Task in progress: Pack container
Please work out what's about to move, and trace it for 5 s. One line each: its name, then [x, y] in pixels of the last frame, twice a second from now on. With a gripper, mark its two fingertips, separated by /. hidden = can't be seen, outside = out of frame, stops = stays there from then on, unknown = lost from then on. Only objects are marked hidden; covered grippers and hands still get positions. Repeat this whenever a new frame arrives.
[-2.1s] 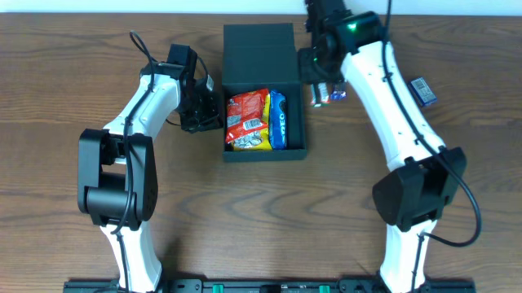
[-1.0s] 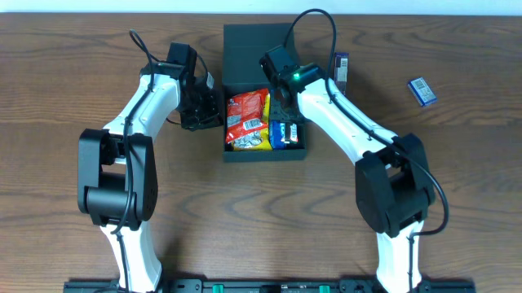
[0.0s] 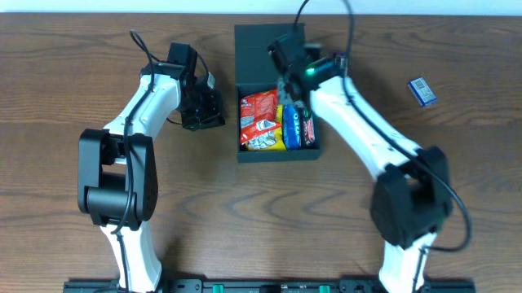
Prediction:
dark blue chocolate bar: [340, 77] [340, 77] [340, 77] [340, 77] [339, 77] [331, 86] [317, 103] [303, 119] [298, 122] [295, 121] [291, 120]
robot's right gripper: [291, 90]/[321, 91] [343, 65]/[371, 71] [335, 71]/[359, 76] [330, 76]/[350, 79] [334, 78]/[345, 80] [338, 73]/[347, 74] [314, 79]/[325, 79] [297, 115]/[307, 115] [293, 122]/[303, 122] [291, 119]/[300, 119] [278, 118]/[302, 117]

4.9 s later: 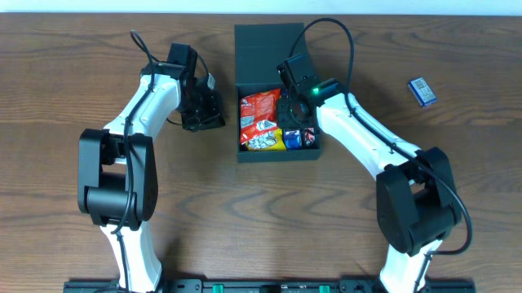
small blue pack with white label: [422, 91] [422, 91] hidden [422, 91] [421, 91] [417, 93] [415, 92] [375, 82] hidden hidden hidden
robot's right gripper: [282, 118]/[297, 118] [277, 114]/[308, 113] [366, 76]/[403, 74] [421, 80]/[460, 84] [403, 84]/[437, 86] [405, 94]/[425, 94] [407, 94]/[419, 95] [380, 83]/[392, 85] [301, 87]/[314, 86] [288, 113]/[301, 113] [288, 126]/[308, 127]

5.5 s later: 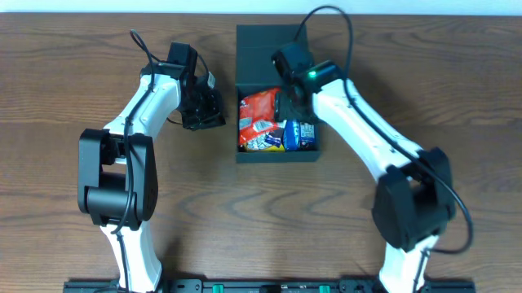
dark green box with hinged lid: [277, 94] [276, 94] [276, 94] [275, 94] [275, 94] [275, 94] [275, 94] [275, 94] [274, 91] [273, 84] [273, 124]
robot's left gripper: [224, 123]/[224, 122] [224, 121]/[225, 121] [224, 123]/[224, 122] [224, 123]/[224, 123] [224, 122]/[224, 122] [227, 97]/[227, 97] [217, 75]/[217, 75] [233, 74]/[234, 73] [238, 72]/[238, 71] [233, 64]/[234, 64] [245, 48]/[246, 48]
robot's right gripper: [284, 111]/[313, 112] [296, 94]/[296, 94] [274, 119]/[274, 119] [276, 129]/[276, 129] [276, 119]/[276, 119] [329, 58]/[329, 58] [319, 81]/[319, 81] [307, 76]/[307, 76] [299, 72]/[299, 72] [301, 73]/[301, 73] [306, 59]/[306, 59]

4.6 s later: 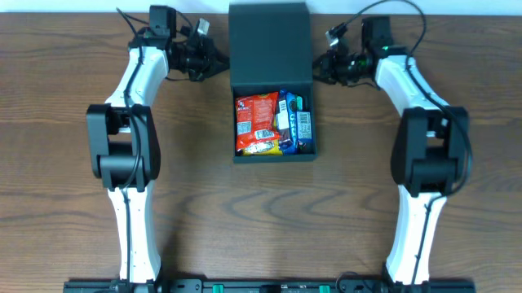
dark green box with hinged lid: [272, 83] [273, 125] stops
robot's left gripper: [233, 62]/[234, 62] [245, 54]/[245, 54] [240, 83]/[240, 83] [253, 95]/[253, 95] [217, 57]/[259, 71] [199, 73]/[244, 88] [184, 95]/[231, 110] [90, 143]/[147, 143] [121, 183]/[161, 174] [127, 191]/[165, 181] [125, 191]/[163, 180]
robot's right gripper: [303, 70]/[303, 70] [306, 64]/[306, 64] [328, 91]/[328, 91] [355, 65]/[377, 61] [346, 61]/[392, 52] stops

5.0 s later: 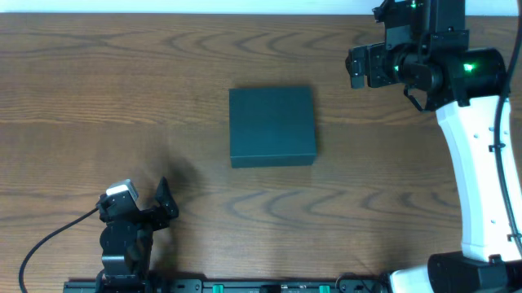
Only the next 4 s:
robot's right gripper: [347, 61]/[393, 52] [347, 61]/[393, 52] [350, 68]/[405, 51] [370, 165]/[423, 151] [361, 192]/[405, 186] [353, 198]/[392, 197] stops

